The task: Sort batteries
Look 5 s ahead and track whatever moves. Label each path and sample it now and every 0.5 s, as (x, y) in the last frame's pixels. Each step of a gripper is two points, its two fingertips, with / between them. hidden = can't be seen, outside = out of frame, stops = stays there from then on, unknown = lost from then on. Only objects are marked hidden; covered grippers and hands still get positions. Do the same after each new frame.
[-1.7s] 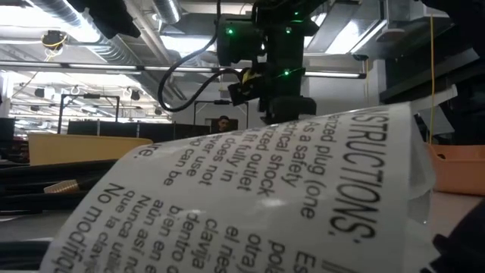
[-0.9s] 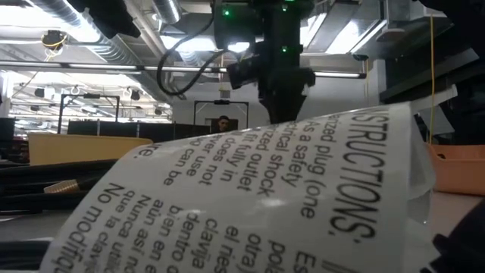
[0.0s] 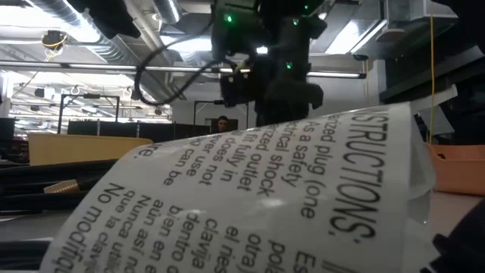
robot's left gripper: (139, 34)/(132, 24) (140, 40)/(133, 30) (140, 39)/(133, 30) (140, 39)/(133, 30) (139, 40)/(133, 29) (138, 40)/(133, 30) (137, 41)/(133, 29) (160, 30)/(150, 13) (149, 91)/(133, 76) (139, 142)/(119, 126) (137, 158)/(121, 138)
robot's right gripper: (272, 169)/(270, 169) (277, 187)/(275, 186) (270, 185)/(269, 185) (202, 123)/(202, 124) (119, 65)/(121, 66) (125, 102)/(131, 103) (136, 94)/(144, 96) (223, 43)/(226, 45) outside outside outside

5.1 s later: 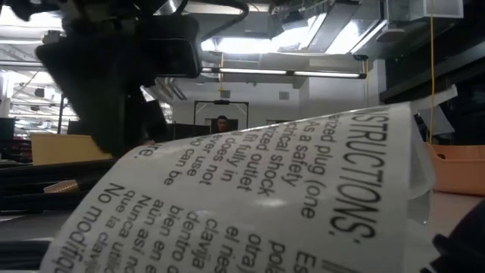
black power cord with white label: (227, 197) (232, 194) (233, 189) (235, 183) (236, 177) stops
robot's left gripper: (127, 171)/(109, 153) (122, 197)/(105, 183) (109, 199)/(102, 195) (120, 174)/(114, 169) (171, 108)/(167, 100) (175, 84)/(175, 80) (155, 114)/(156, 112) (146, 124)/(147, 122) (144, 124)/(145, 122) (148, 120)/(151, 113) (199, 61)/(198, 45)
robot's right gripper: outside outside outside (351, 3)/(350, 15) (373, 35)/(369, 48) (408, 52)/(400, 64) (412, 26)/(399, 44) (378, 18)/(361, 33) (420, 37)/(399, 51) (439, 35)/(415, 51) (429, 66)/(411, 78)

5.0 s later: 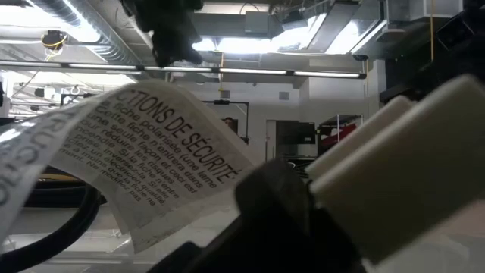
robot's left gripper: (199, 61)/(198, 45) (200, 43)/(193, 21) (150, 132)/(132, 120) (62, 159)/(30, 145) (20, 156)/outside (16, 171)/outside (17, 192)/outside (40, 197)/(23, 196) (33, 207)/(30, 208) (68, 175)/(66, 173) (237, 105)/(238, 100)
robot's right gripper: (429, 66)/(411, 78) (426, 87)/(412, 100) stops

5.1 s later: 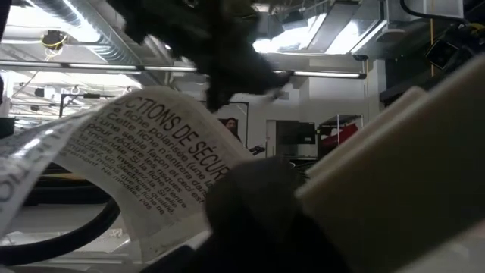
robot's left gripper: (276, 93)/(277, 88) (376, 77)/(380, 72) (477, 78)/(483, 74) (472, 107)/outside (423, 84)/(435, 66) (239, 78)/(232, 60) (31, 103)/outside outside outside outside outside

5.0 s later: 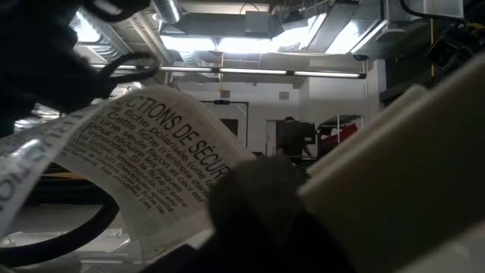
robot's left gripper: outside (65, 131)/(63, 129) outside (463, 47)/(466, 45) (468, 107)/(481, 104) (435, 69)/(452, 60) (242, 51)/(246, 38) (91, 15)/(98, 0) outside outside outside

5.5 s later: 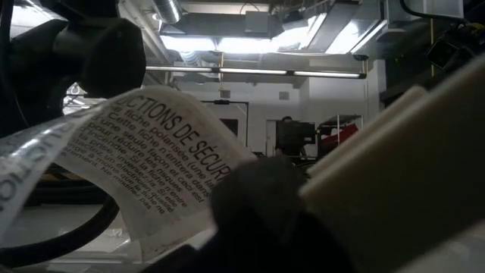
black power cord with white label: (241, 183) (244, 182) (245, 181) (249, 177) stops
robot's left gripper: outside outside outside outside (14, 171)/(15, 170) (78, 109)/(79, 107) (82, 97)/(83, 97) (117, 128)/(120, 125) (150, 102)/(151, 95) (168, 8)/outside (168, 29)/(163, 21)

